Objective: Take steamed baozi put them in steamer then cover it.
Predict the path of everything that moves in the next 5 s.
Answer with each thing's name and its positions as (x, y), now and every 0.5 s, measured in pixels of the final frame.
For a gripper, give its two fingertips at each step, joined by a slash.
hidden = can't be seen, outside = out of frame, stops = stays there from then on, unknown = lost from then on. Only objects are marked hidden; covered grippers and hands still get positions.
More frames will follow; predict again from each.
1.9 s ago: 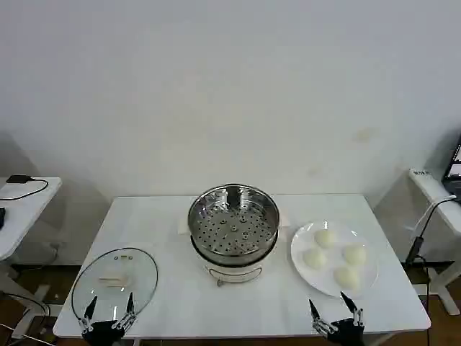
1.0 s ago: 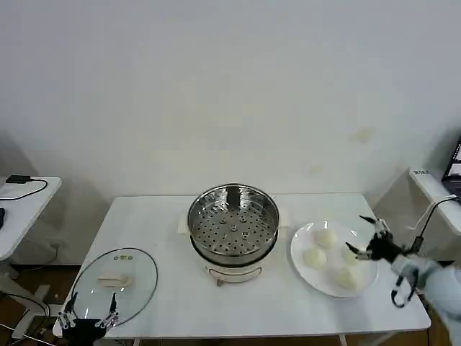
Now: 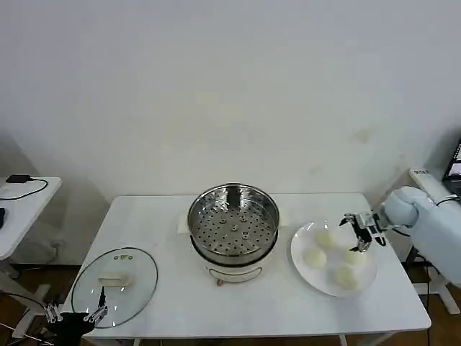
white baozi: (326, 238) (326, 238) (326, 237) (329, 227) (333, 209) (312, 202) (275, 202) (237, 202) (229, 204) stops
robot's left gripper: (69, 282)/(104, 283) (66, 283)/(101, 283) (67, 283)/(102, 284) (67, 282)/(102, 283) (68, 281)/(103, 283) (68, 279)/(103, 279) (63, 273)/(98, 274) (61, 274)/(97, 275) (64, 278)/(99, 279) (64, 278)/(99, 278) (71, 276)/(105, 276)
robot's right gripper: (342, 248)/(334, 228) (333, 248)/(325, 229) (328, 248)/(321, 229) (327, 244)/(322, 230) (336, 218)/(330, 202) (301, 179)/(294, 163) (247, 196)/(234, 182) (237, 211)/(221, 202) (237, 212)/(221, 207) (239, 209)/(219, 204) (244, 195)/(223, 186)

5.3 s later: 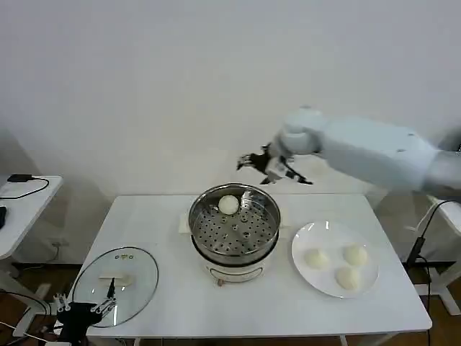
white baozi: (315, 258) (315, 258) (315, 258) (315, 258) (315, 258) (318, 254) (321, 230) (294, 198) (257, 203) (221, 216) (211, 222)
robot's left gripper: (82, 271)/(115, 273) (96, 272)/(129, 276) (95, 272)/(128, 276) (93, 272)/(125, 276) (91, 271)/(124, 275) (90, 271)/(123, 275) (91, 267)/(124, 271) (86, 263)/(119, 268) (79, 263)/(113, 266) (78, 260)/(112, 263) (77, 259)/(112, 262)
robot's right gripper: (277, 189)/(259, 174) (322, 230)/(311, 208) (330, 258)/(320, 236) (322, 268)/(314, 247) (316, 269)/(310, 251) (318, 264)/(313, 251) (322, 233)/(318, 219) (285, 201)/(281, 186) (232, 213)/(230, 197) (211, 229)/(209, 214) (208, 235)/(206, 213)

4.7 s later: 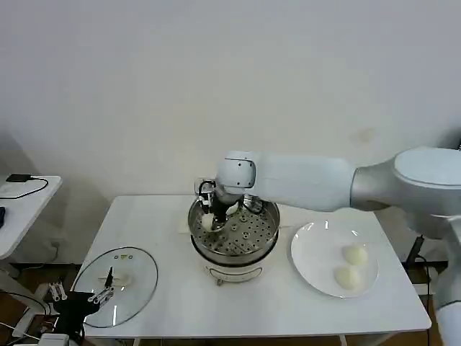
white baozi: (347, 278) (347, 278) (347, 278) (347, 278) (347, 278) (347, 278) (347, 278) (349, 278) (349, 276) (329, 235) (309, 194)
robot's left gripper: (77, 260)/(112, 263) (77, 258)/(112, 262) (83, 257)/(117, 261) (93, 261)/(126, 266) (102, 267)/(134, 272) (100, 269)/(132, 275) (98, 270)/(130, 275) (98, 269)/(130, 274) (97, 269)/(130, 273) (94, 266)/(126, 271) (89, 266)/(122, 270)
robot's right gripper: (208, 232)/(206, 217) (209, 234)/(207, 211) (232, 218)/(229, 194) (306, 233)/(298, 209) (354, 268)/(343, 243) (359, 286)/(347, 262) (355, 290)/(346, 266) (353, 290)/(345, 271) (351, 286)/(345, 270) (345, 244)/(340, 228) (302, 202)/(296, 187)

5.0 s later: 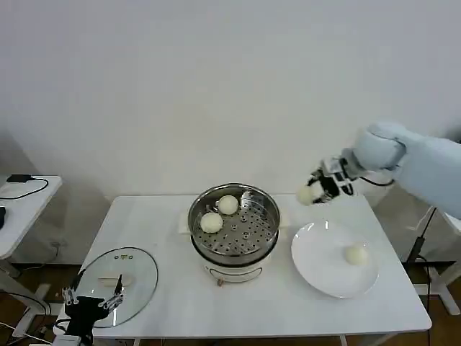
white baozi: (309, 194) (260, 205) (236, 223) (234, 238) stops
robot's left gripper: (89, 266)/(122, 270) (80, 264)/(114, 268) (76, 266)/(110, 270) (76, 266)/(110, 269) (76, 266)/(111, 269) (77, 262)/(111, 266) (87, 258)/(120, 263) (94, 260)/(126, 265) (89, 263)/(122, 268) stops
robot's right gripper: (302, 202)/(296, 187) (254, 213)/(244, 200) (239, 236)/(225, 227) (242, 246)/(228, 238) (248, 248)/(226, 236) (258, 222)/(239, 206) (321, 221)/(309, 200) (361, 252)/(352, 229) (365, 267)/(357, 245) (360, 270)/(353, 249) (356, 264)/(353, 251)

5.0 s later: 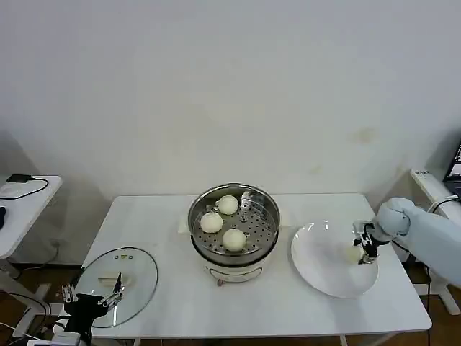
white baozi: (354, 254) (357, 245) (332, 201) (274, 198) (251, 207) (252, 217) stops
robot's left gripper: (89, 264)/(121, 268) (90, 261)/(123, 266) (93, 258)/(125, 264) (92, 256)/(124, 262) (91, 257)/(124, 263) (91, 257)/(123, 262) (91, 257)/(123, 263) (90, 256)/(122, 261) (89, 256)/(122, 260) (81, 260)/(114, 263) (70, 261)/(96, 272)
robot's right gripper: (356, 264)/(353, 251) (359, 253)/(355, 239) (327, 208)/(324, 193) (264, 199)/(261, 183) (249, 220)/(248, 205) (253, 226)/(252, 212) (253, 231)/(253, 209) (252, 218)/(252, 196) (250, 202)/(256, 177) (248, 176)/(268, 155) (347, 207)/(376, 201)

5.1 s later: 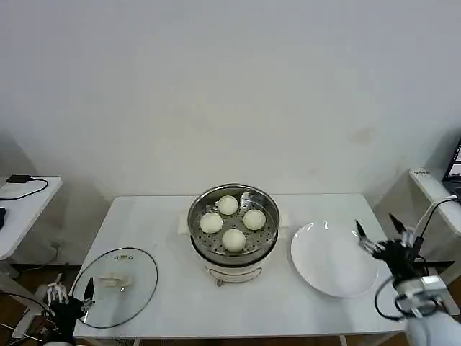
round glass lid: (115, 288) (115, 288) (115, 288) (115, 287) (116, 287) (114, 280) (111, 252) (107, 224) (162, 212) (205, 207) (226, 212)
robot's left gripper: (74, 263)/(96, 275) (102, 269)/(111, 284) (111, 268)/(116, 283) (113, 264)/(115, 271) (114, 266)/(114, 266) (117, 265)/(117, 265) (96, 248)/(96, 248) (101, 204)/(101, 204) (158, 178)/(158, 178) (206, 182)/(206, 182) (229, 189)/(229, 189)
robot's right gripper: (361, 217)/(390, 212) (397, 247)/(430, 247) (406, 260)/(440, 261) (406, 266)/(440, 268) (405, 268)/(439, 270) (402, 267)/(436, 269) (390, 266)/(422, 267) (373, 265)/(404, 265) (367, 267)/(397, 267) (359, 270)/(388, 269) (357, 272)/(386, 271)

